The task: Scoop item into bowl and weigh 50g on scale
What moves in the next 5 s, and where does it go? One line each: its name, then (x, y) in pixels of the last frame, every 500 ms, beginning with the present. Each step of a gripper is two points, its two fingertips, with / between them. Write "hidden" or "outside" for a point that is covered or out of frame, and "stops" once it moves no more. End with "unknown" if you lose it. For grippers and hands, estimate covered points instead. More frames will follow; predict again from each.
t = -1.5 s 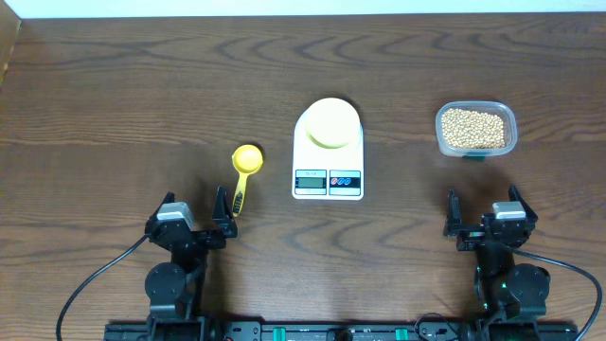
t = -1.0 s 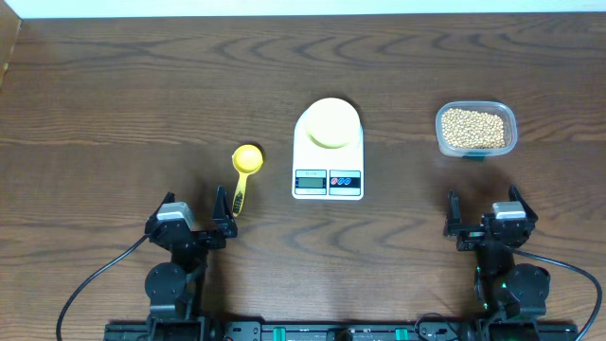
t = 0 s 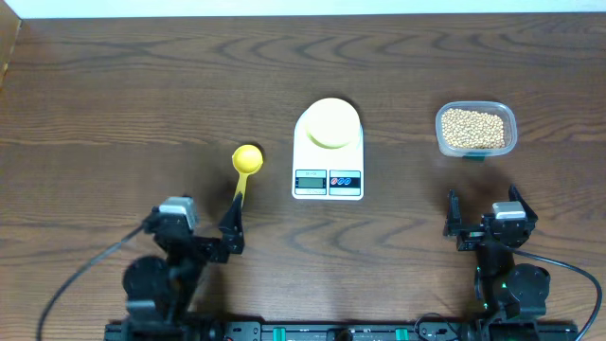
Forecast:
yellow measuring scoop: (245, 171) (245, 171) (245, 171) (245, 171) (244, 171) (246, 165) (253, 150) (239, 99) (249, 63) (296, 81) (315, 86)
robot's left gripper: (189, 195)/(237, 200) (204, 187)/(247, 181) (224, 188)/(255, 187) (227, 184)/(254, 187) (240, 186)/(248, 187) (248, 186)/(249, 186) (258, 163)/(259, 163) (250, 118)/(251, 118) (264, 85)/(265, 85) (309, 100)/(310, 100) (326, 109)/(326, 109)
robot's right gripper: (451, 193)/(506, 189) (451, 193)/(506, 189) (451, 193)/(506, 189) (451, 193)/(506, 189) (451, 193)/(506, 189) (451, 193)/(506, 189) (436, 194)/(483, 178) (427, 166)/(467, 153) (383, 129)/(389, 127) (326, 144)/(329, 143) (323, 145)/(324, 145)

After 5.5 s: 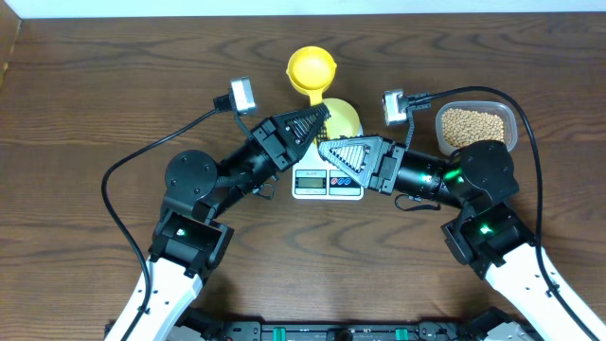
yellow measuring scoop: (313, 85) (322, 88) (322, 86) (328, 89) (332, 119) (311, 143) (311, 148) (310, 152) (315, 147) (322, 137) (326, 130)
robot's left gripper: (325, 108)/(325, 108) (333, 113)/(333, 113) (333, 112)/(333, 111) (320, 117)/(334, 105) (279, 124)/(301, 110) (283, 129)/(292, 123) (280, 134)/(294, 127) (284, 135)/(304, 132) (292, 134)/(295, 134) (295, 130)/(296, 130) (296, 123)/(297, 123)
robot's right gripper: (321, 146)/(322, 146) (321, 146)/(322, 146) (321, 149)/(321, 149) (332, 144)/(332, 144) (333, 174)/(333, 174) (321, 196)/(321, 196) (321, 201)/(321, 201) (320, 201)/(320, 201) (324, 204)/(324, 204) (320, 206)/(322, 205) (347, 191)/(361, 185)

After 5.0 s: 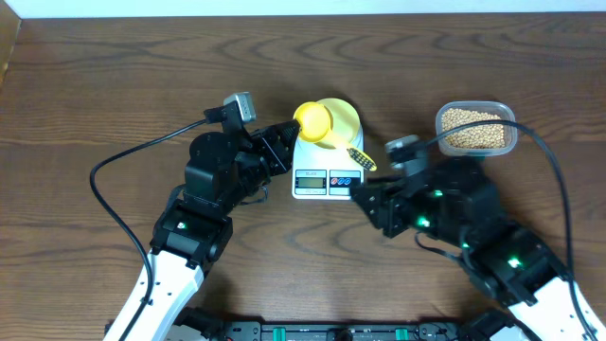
yellow measuring scoop: (326, 130) (329, 122) (334, 128) (336, 129) (337, 130) (338, 129) (338, 128) (426, 103) (478, 99) (479, 95) (482, 95)
robot's left gripper: (296, 123)/(297, 123) (301, 122)/(301, 121) (309, 127)/(310, 126) (309, 124)/(310, 124) (309, 124)/(310, 124) (309, 124)/(310, 124) (305, 126)/(314, 123) (295, 139)/(325, 132) (261, 167)/(307, 167) (279, 186)/(324, 186) (291, 183)/(332, 177)
robot's right gripper: (347, 191)/(361, 185) (358, 160)/(382, 148) (358, 146)/(370, 141) (357, 157)/(365, 154) (365, 155)/(371, 153) (362, 160)/(366, 158) (366, 157)/(366, 157) (433, 122)/(433, 122) (485, 121)/(485, 121) (486, 119)/(486, 119) (489, 118)/(489, 118)

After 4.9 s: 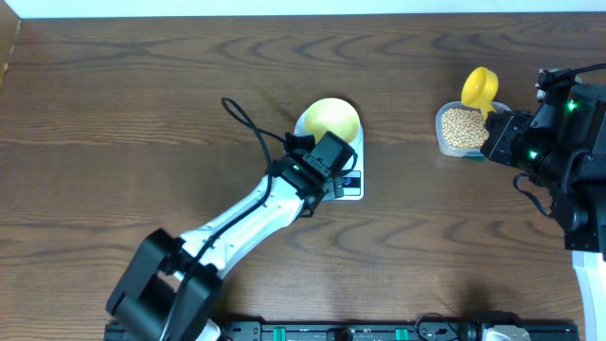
yellow measuring scoop: (482, 95) (482, 95) (481, 98) (481, 99) (481, 98) (481, 98) (480, 97) (478, 93) (474, 86) (492, 76) (545, 67)
robot's left gripper: (286, 185)/(328, 180) (295, 184)/(335, 180) (294, 182)/(335, 179) (294, 181)/(334, 178) (293, 183)/(334, 180) (295, 182)/(335, 180) (296, 172)/(340, 171) (240, 168)/(287, 175) (215, 171)/(262, 177) stops
robot's right gripper: (488, 118)/(488, 118) (489, 119)/(489, 119) (488, 122)/(488, 122) (488, 122)/(488, 122) (488, 121)/(488, 121) (488, 122)/(488, 122) (487, 122)/(487, 122) (488, 117)/(488, 117) (479, 105)/(479, 105) (482, 99)/(482, 99) (582, 88)/(582, 88)

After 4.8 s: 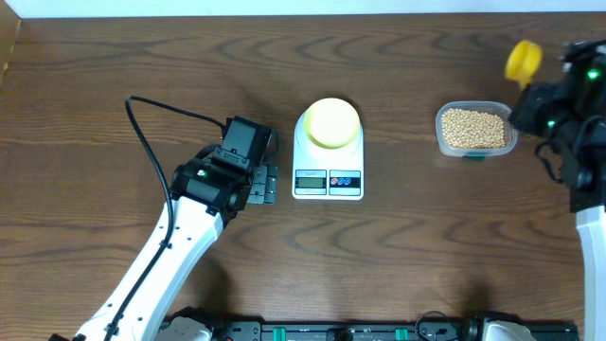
yellow measuring scoop: (524, 68) (577, 65) (595, 46) (589, 18) (594, 4) (573, 9) stops
robot's left gripper: (215, 172)/(262, 179) (215, 172)/(262, 179) (215, 172)/(262, 179) (215, 172)/(262, 179) (234, 157)/(281, 163) (283, 172)/(325, 181) (298, 169)/(341, 174) (291, 178)/(333, 181) stops
robot's right gripper: (532, 88)/(532, 88) (601, 89)/(601, 89) outside (594, 46)/(594, 46) (598, 33)/(598, 33) (580, 40)/(580, 40) stops

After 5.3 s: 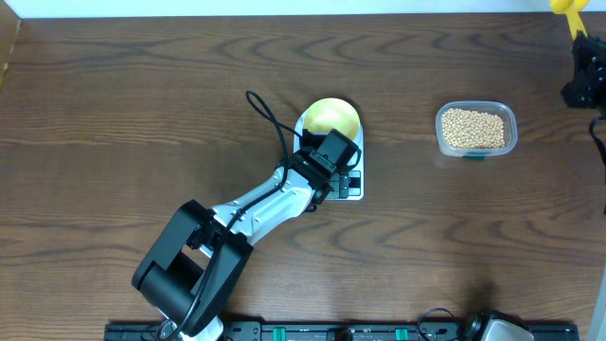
yellow measuring scoop: (571, 10) (571, 10) (570, 11) (570, 12) (569, 13) (569, 13) (569, 13) (571, 27) (575, 39) (573, 33) (570, 23)
robot's left gripper: (294, 179)/(335, 180) (288, 178)/(330, 178) (292, 180)/(334, 180) (292, 181)/(334, 181) (292, 182)/(334, 183) (295, 174)/(338, 175) (257, 186)/(304, 187) stops
robot's right gripper: (579, 40)/(579, 40) (579, 40)/(579, 40) (578, 42)/(578, 42) (577, 42)/(577, 42) (577, 43)/(577, 43) (577, 43)/(577, 43) (577, 44)/(577, 44) (581, 52)/(581, 52) (579, 70)/(579, 70) (587, 50)/(587, 50) (594, 30)/(594, 30)

